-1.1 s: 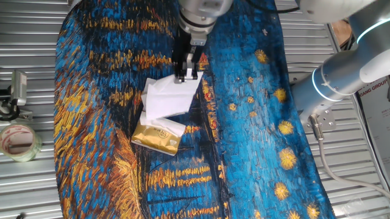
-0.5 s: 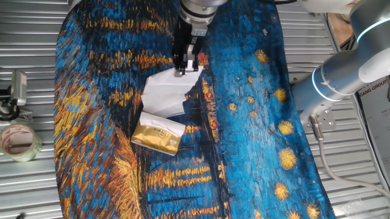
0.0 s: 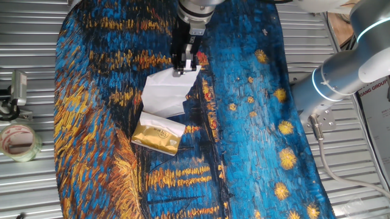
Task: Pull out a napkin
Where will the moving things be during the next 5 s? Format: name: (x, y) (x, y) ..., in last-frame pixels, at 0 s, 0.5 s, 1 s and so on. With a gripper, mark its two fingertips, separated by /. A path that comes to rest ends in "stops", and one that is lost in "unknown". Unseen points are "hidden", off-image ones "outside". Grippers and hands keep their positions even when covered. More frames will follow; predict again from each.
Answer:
white paper napkin: (168, 88) (166, 89) (165, 89) (164, 89) (163, 89) (163, 91) (163, 92) (163, 93) (162, 95) stops
gripper: (176, 74)/(176, 74) (173, 74)/(173, 74) (169, 75)/(169, 75) (170, 75)/(170, 75) (169, 75)/(169, 75) (169, 76)/(169, 74) (170, 78)/(169, 72) stops

